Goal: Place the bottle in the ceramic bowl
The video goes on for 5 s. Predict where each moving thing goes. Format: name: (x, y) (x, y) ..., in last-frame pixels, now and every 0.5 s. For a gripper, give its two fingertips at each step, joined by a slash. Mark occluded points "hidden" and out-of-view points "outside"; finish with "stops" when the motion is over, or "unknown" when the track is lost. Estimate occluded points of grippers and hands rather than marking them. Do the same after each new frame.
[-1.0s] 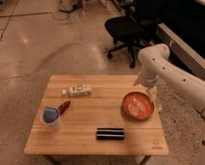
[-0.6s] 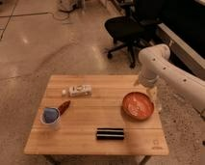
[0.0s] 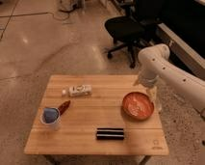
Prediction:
robot's right gripper: (148, 101)/(131, 87) (148, 101)/(131, 87) (148, 101)/(131, 87) (138, 95)/(122, 81) (115, 86)/(100, 72) (97, 84)/(83, 72) (88, 86)/(75, 74) (78, 88)/(67, 76) (76, 93)/(65, 81) (76, 96)/(66, 84) (80, 96)/(71, 85)

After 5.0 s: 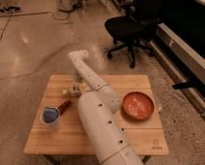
white labeled plastic bottle: (78, 91) (79, 89) (84, 84) (94, 80) (102, 78) (105, 77) (117, 76) (127, 91) (128, 98) (126, 97) (129, 96)
robot's right gripper: (80, 96)/(71, 85) (82, 92)/(77, 86) (85, 84)/(84, 83) (96, 79)/(95, 78) (101, 79)/(101, 78) (105, 78)/(104, 78) (121, 73)/(120, 72) (127, 90)/(126, 89) (128, 100)/(127, 99) (126, 96)/(125, 94) (134, 101)/(124, 91)

